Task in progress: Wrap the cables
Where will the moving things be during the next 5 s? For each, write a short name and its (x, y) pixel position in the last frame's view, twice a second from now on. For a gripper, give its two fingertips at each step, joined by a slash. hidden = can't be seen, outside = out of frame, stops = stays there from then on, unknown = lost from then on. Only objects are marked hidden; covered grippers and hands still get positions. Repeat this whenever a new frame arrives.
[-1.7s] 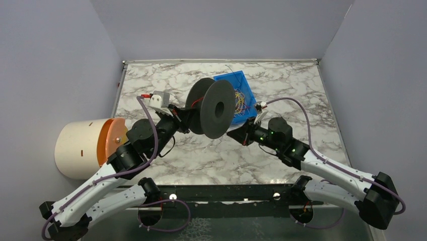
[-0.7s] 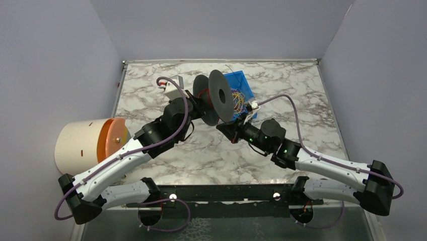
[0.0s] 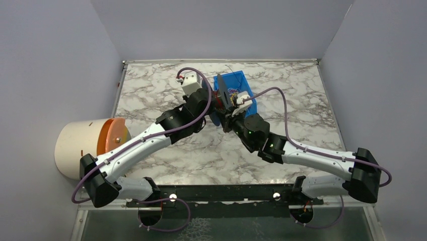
dark grey cable spool: (216, 101) (217, 103) (218, 105) (217, 110) (212, 120) (212, 124) (217, 126) (223, 127) (221, 124) stops
robot's left gripper: (208, 100)/(208, 100) (209, 101)/(209, 101) (207, 101)/(207, 101) (210, 105)/(210, 105) (207, 122)/(207, 122) (199, 132)/(199, 132) (207, 135)/(207, 135) stops
robot's right gripper: (218, 110)/(218, 110) (217, 102)/(217, 102) (217, 103)/(217, 103) (216, 108)/(216, 108) (213, 126)/(213, 126) (218, 136)/(218, 136) (229, 136)/(229, 136) (224, 138)/(224, 138) (218, 135)/(218, 135) stops

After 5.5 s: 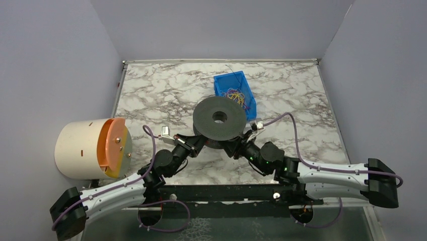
dark grey cable spool: (220, 122) (221, 123) (219, 125) (218, 126) (206, 130) (200, 134) (202, 134) stops
robot's left gripper: (209, 135)/(209, 135) (210, 136)/(210, 136) (209, 136)/(209, 136) (206, 138)/(206, 138) (195, 141)/(195, 141) (190, 144)/(190, 144) (192, 146)/(194, 144) (191, 151)/(195, 146) (190, 156)/(193, 151) (189, 157)/(193, 153) (188, 145)/(194, 141)
robot's right gripper: (220, 139)/(224, 137) (228, 141)/(233, 139) (241, 140)/(245, 138) (247, 140)/(252, 139) (247, 141)/(252, 139) (245, 141)/(250, 140) (243, 143)/(248, 142) (242, 144)/(247, 142) (240, 145)/(246, 144) (235, 149)/(241, 148) (226, 154)/(232, 151)

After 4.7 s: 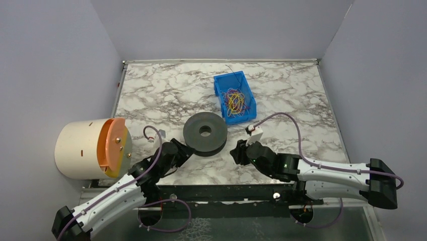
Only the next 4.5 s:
dark grey cable spool: (205, 134) (205, 134) (204, 132) (197, 123) (195, 118) stops
robot's left gripper: (190, 154)/(194, 150) (185, 136)/(193, 134) (170, 118)/(188, 119) (168, 118)/(190, 123) (162, 114)/(184, 117) (161, 113)/(182, 115) (160, 114)/(182, 117) (157, 115)/(179, 116) (166, 114)/(187, 117) (167, 92)/(188, 93)
robot's right gripper: (231, 151)/(237, 149) (224, 155)/(228, 153) (217, 151)/(217, 151) (210, 141)/(210, 141) (205, 134)/(205, 134) (213, 119)/(226, 117) (236, 109)/(257, 106) (263, 112)/(282, 114) (272, 115)/(289, 121) (277, 101)/(295, 106)

